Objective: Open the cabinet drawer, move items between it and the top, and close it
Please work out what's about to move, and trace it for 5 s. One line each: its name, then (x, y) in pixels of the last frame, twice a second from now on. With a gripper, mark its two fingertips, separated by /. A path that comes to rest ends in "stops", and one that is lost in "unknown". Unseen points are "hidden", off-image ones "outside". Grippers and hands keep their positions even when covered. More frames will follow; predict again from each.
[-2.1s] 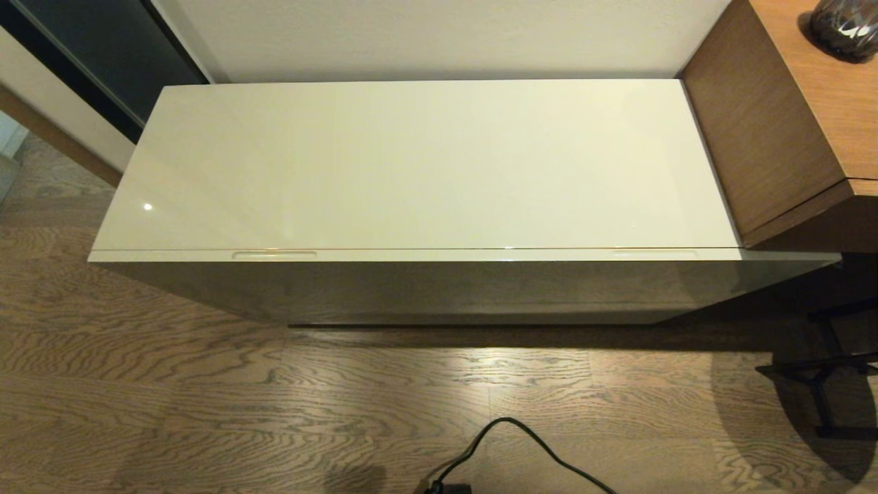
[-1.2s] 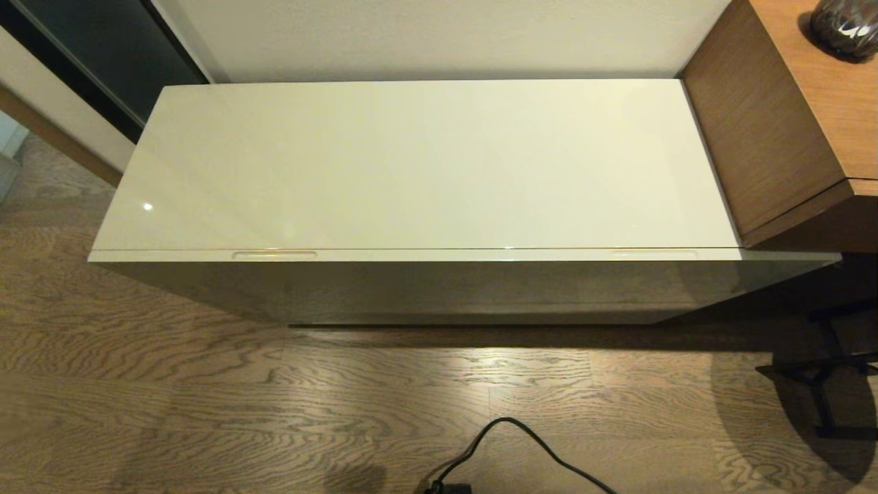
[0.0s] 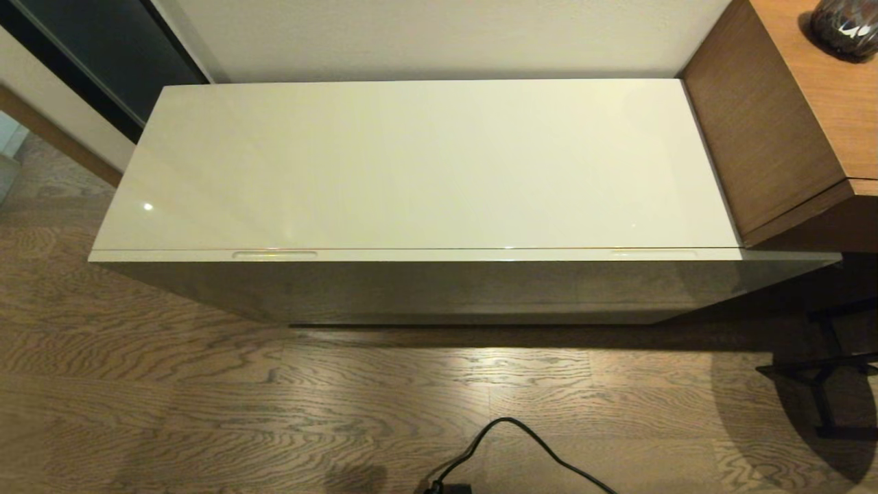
robot's left gripper: outside outside (4, 426)/(7, 426) (105, 353)/(109, 353) (177, 286)/(180, 285) (243, 264)/(245, 263) (255, 276)/(258, 275) (256, 281)/(259, 280) (259, 277)/(261, 277) stops
robot's right gripper: outside outside outside (833, 319)/(835, 320) (768, 248)/(770, 249) (724, 230)/(726, 231) (683, 218)/(684, 219) (656, 222)/(658, 223) (651, 242)/(652, 243) (647, 270)/(648, 271) (646, 277)/(648, 278)

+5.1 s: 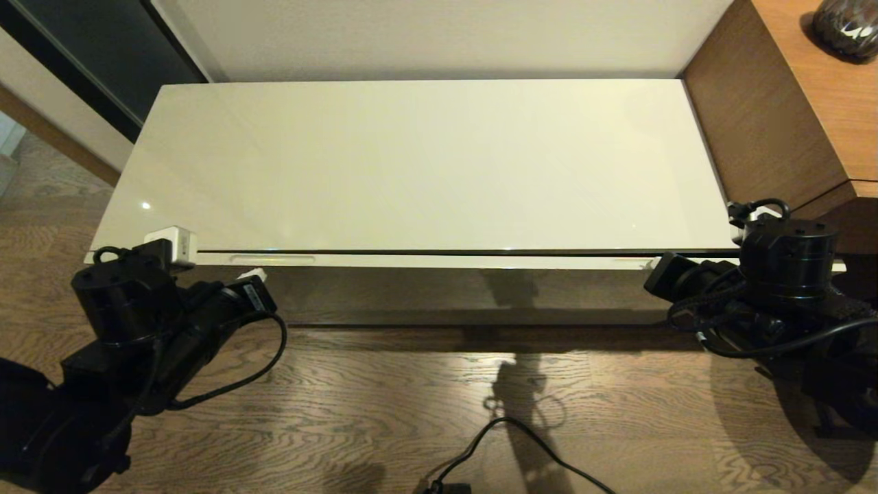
white cabinet drawer: (464, 280) (464, 280) (464, 280) (464, 280) (464, 280) (464, 281) (464, 283) (464, 287) (464, 291) (464, 295) (464, 302)
robot's left gripper: (258, 272)/(261, 272) (251, 250)/(253, 249) (258, 268)/(261, 268) (262, 267)/(265, 267) (257, 255)/(260, 254) (262, 261)/(264, 260) (266, 271)/(268, 270) (266, 290)/(269, 289) (263, 306)/(266, 305) (258, 320)/(261, 320) (254, 336)/(257, 335)
robot's right gripper: (646, 277)/(648, 278) (646, 280)/(648, 280) (646, 280)/(648, 281) (646, 281)/(647, 281) (644, 282)/(646, 283) (644, 283)/(646, 283) (643, 285)/(645, 286) (646, 294)/(648, 294) (653, 301)/(655, 301) (663, 307)/(665, 308) (684, 321)/(686, 321)

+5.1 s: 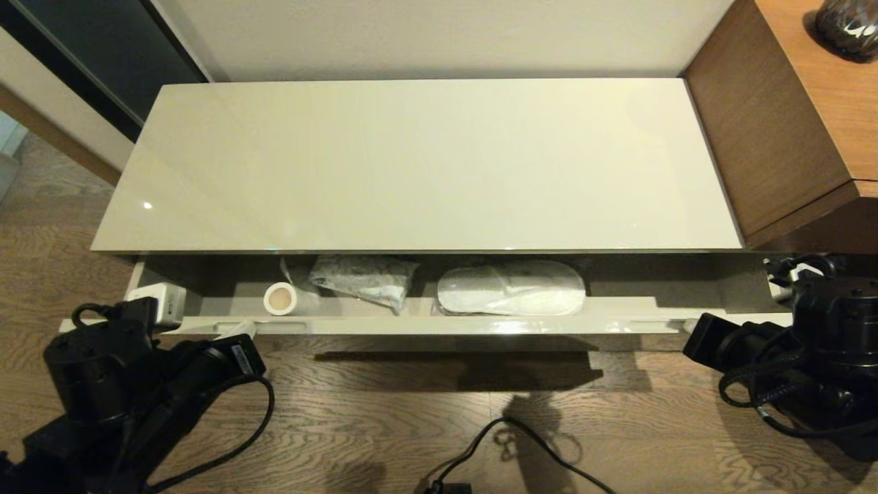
white cabinet drawer: (464, 303) (464, 318) (464, 328) (464, 335) stops
robot's left gripper: (254, 338)/(257, 337) (244, 369)/(247, 369) (186, 350)/(189, 349) (86, 321)/(90, 320) (37, 318)/(41, 317) outside outside outside outside outside outside
robot's right gripper: (686, 322)/(688, 323) (723, 346)/(725, 347) (807, 336)/(810, 337) (871, 305)/(874, 306) outside outside outside outside outside outside outside

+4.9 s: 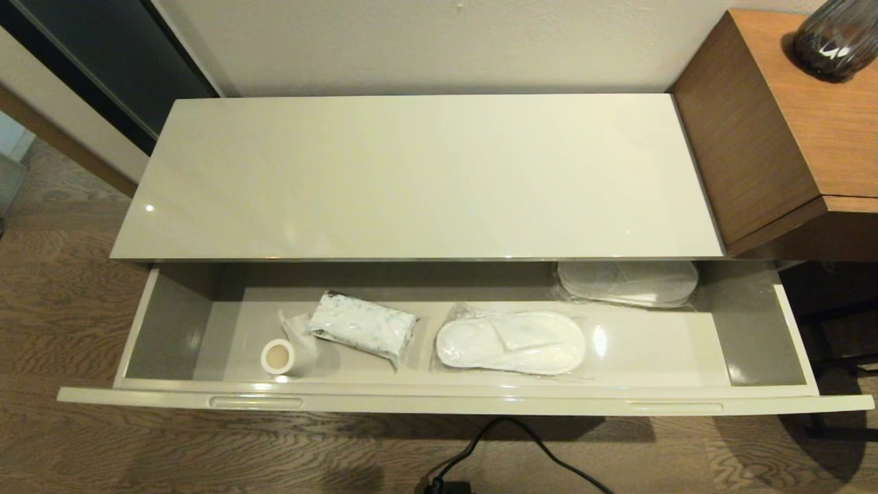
robot's left gripper: outside outside outside outside outside outside outside (81, 382)/(85, 381) (119, 328)/(122, 325) (134, 274)/(137, 271) (136, 317)/(140, 314)

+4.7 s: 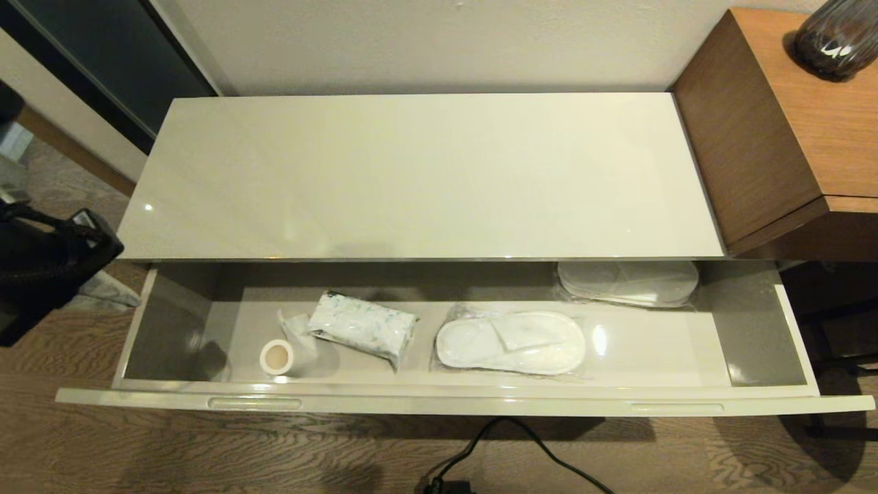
robot's left gripper: (131, 304)/(135, 301) (148, 329)/(152, 327) (201, 332)/(204, 329) (199, 361)/(226, 332) (189, 382)/(242, 324) (193, 391)/(253, 327) (204, 375)/(264, 314) (194, 368)/(257, 316) (136, 380)/(186, 394) (164, 330)/(181, 382) (229, 310)/(208, 378)

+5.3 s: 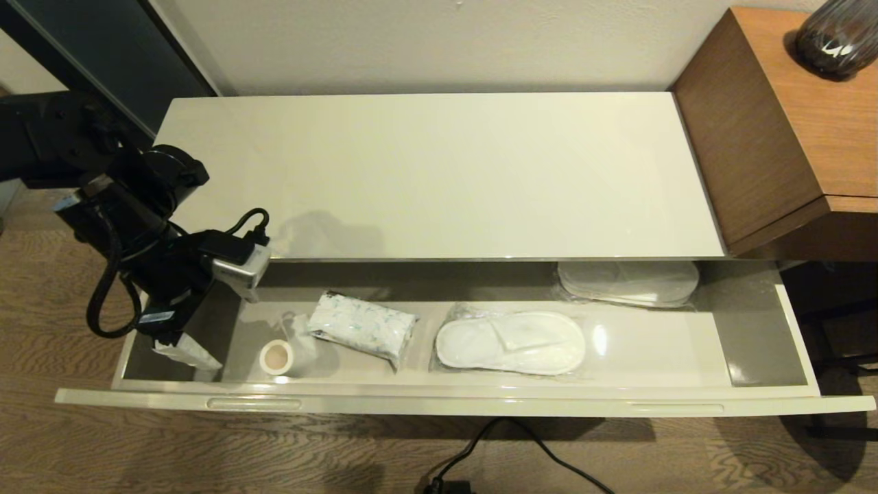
robot's left gripper: (251, 299)/(216, 366) (248, 300)/(224, 365) (258, 336)/(232, 395) (276, 346)/(252, 403) (270, 348)/(253, 401) (253, 360)/(272, 383) (237, 354)/(283, 355) (226, 346)/(285, 343) (217, 347)/(288, 335) (236, 315)/(307, 309) (205, 312)/(284, 303)

